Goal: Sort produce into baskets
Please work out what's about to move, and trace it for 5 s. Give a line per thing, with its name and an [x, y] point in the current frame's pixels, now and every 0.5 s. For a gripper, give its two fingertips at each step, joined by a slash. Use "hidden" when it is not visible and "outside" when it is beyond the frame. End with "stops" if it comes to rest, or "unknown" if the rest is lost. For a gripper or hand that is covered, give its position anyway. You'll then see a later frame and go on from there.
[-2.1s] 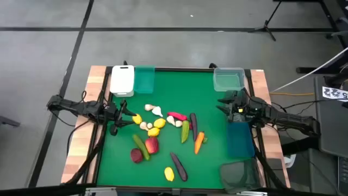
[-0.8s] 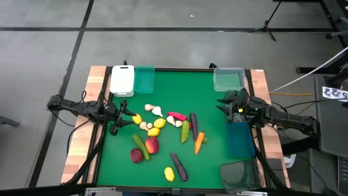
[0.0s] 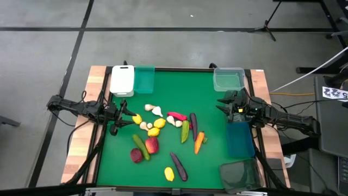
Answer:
robot's left gripper: [137, 117]/[135, 122] [137, 117]/[135, 123] [137, 117]/[135, 123] [136, 116]/[134, 122] [134, 110]/[133, 116] [133, 104]/[133, 110] [135, 103]/[134, 108] [147, 107]/[147, 113] [151, 106]/[152, 112] stops
robot's right gripper: [216, 106]/[217, 101] [216, 105]/[217, 100] [216, 106]/[217, 100] [216, 105]/[217, 101] [216, 103]/[217, 99] [220, 99]/[220, 93] [202, 111]/[202, 105] [193, 131]/[188, 120] [190, 129]/[185, 120] [191, 133]/[183, 127] [190, 136]/[182, 130]

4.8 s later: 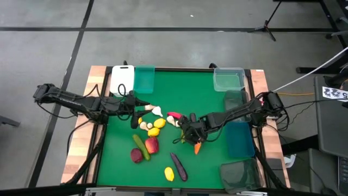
light green bumpy cucumber: [185, 131] [186, 131] hidden hidden hidden [238, 106] stops
robot's left gripper: [150, 105]/[151, 110] [150, 105]/[151, 110] [150, 105]/[151, 111] [150, 105]/[151, 111] [150, 105]/[151, 111] [150, 105]/[151, 111] [150, 106]/[151, 112] [142, 127]/[141, 133] [141, 137]/[138, 143] [139, 144]/[136, 149] [141, 142]/[139, 145]
robot's right gripper: [189, 134]/[181, 128] [190, 136]/[183, 131] [186, 132]/[183, 128] [211, 105]/[213, 99] [231, 102]/[236, 99] [232, 109]/[239, 104] [221, 105]/[230, 98] [192, 115]/[195, 104] [193, 118]/[196, 107] stops

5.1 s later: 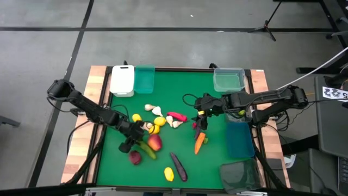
dark green cucumber: [146, 148] [154, 142] [168, 132] [170, 111] [176, 107] [180, 105] [181, 104] [183, 102] [202, 97] [227, 98] [231, 103]
red-yellow apple: [154, 142] [165, 135] stops
robot's left gripper: [141, 141]/[140, 143] [149, 137]/[148, 139] [162, 127]/[162, 129] [165, 105]/[165, 108] [171, 106]/[171, 109] [174, 103]/[174, 106] [174, 103]/[174, 106] [175, 107]/[174, 114] [170, 98]/[171, 109] stops
robot's right gripper: [191, 119]/[194, 108] [190, 119]/[193, 108] [186, 116]/[186, 103] [195, 110]/[196, 96] [188, 110]/[188, 95] [183, 112]/[183, 97] [176, 108]/[177, 96] [176, 108]/[176, 100] [196, 99]/[198, 92] [226, 98]/[232, 95] [230, 104]/[236, 101]

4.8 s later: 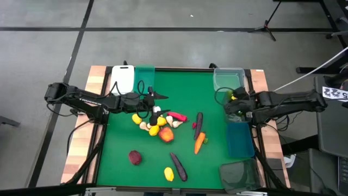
purple eggplant: [198, 126] [198, 126] [198, 126] [198, 126] [198, 126] [202, 126] [205, 125] [217, 141] [235, 162] [242, 168] [239, 170]
orange carrot: [200, 142] [200, 142] [200, 142] [200, 142] [200, 142] [208, 146] [214, 148] stops
robot's right gripper: [229, 101]/[235, 98] [228, 106]/[236, 102] [210, 103]/[216, 96] [200, 115]/[208, 109] [195, 119]/[204, 116] [198, 121]/[203, 119] [195, 116]/[199, 113] [206, 144]/[208, 139] [229, 162]/[232, 157] [232, 173]/[233, 167] [236, 176]/[235, 170]

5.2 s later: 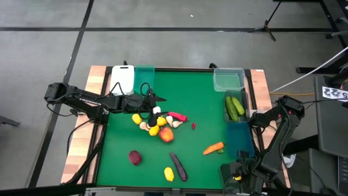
purple eggplant: [179, 167] [179, 167] [179, 167] [179, 167] [179, 167] [179, 167] [180, 167] [181, 168] [188, 167] [190, 161] [210, 168]
robot's right gripper: [235, 176]/[235, 170] [235, 179]/[235, 169] [219, 168]/[222, 157] [193, 145]/[198, 136] [179, 155]/[183, 146] [176, 163]/[181, 153] [175, 164]/[179, 154] [176, 164]/[180, 155] [179, 160]/[179, 158] [180, 153]/[181, 151] [197, 160]/[198, 157]

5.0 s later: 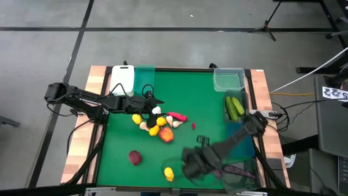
robot's left gripper: [164, 104]/[166, 114] [164, 104]/[166, 114] [164, 104]/[166, 114] [165, 104]/[166, 114] [165, 104]/[166, 114] [165, 104]/[166, 114] [165, 103]/[166, 114] [165, 103]/[166, 113] [165, 103]/[166, 114] [159, 138]/[153, 148] [166, 155]/[158, 166]
robot's right gripper: [197, 160]/[198, 157] [217, 175]/[218, 172] [232, 172]/[233, 168] [237, 170]/[237, 166] [232, 180]/[231, 177] [230, 184]/[229, 180] [231, 180]/[230, 177] [233, 178]/[232, 174] [228, 178]/[227, 167] [212, 161]/[213, 149] [211, 157]/[213, 145]

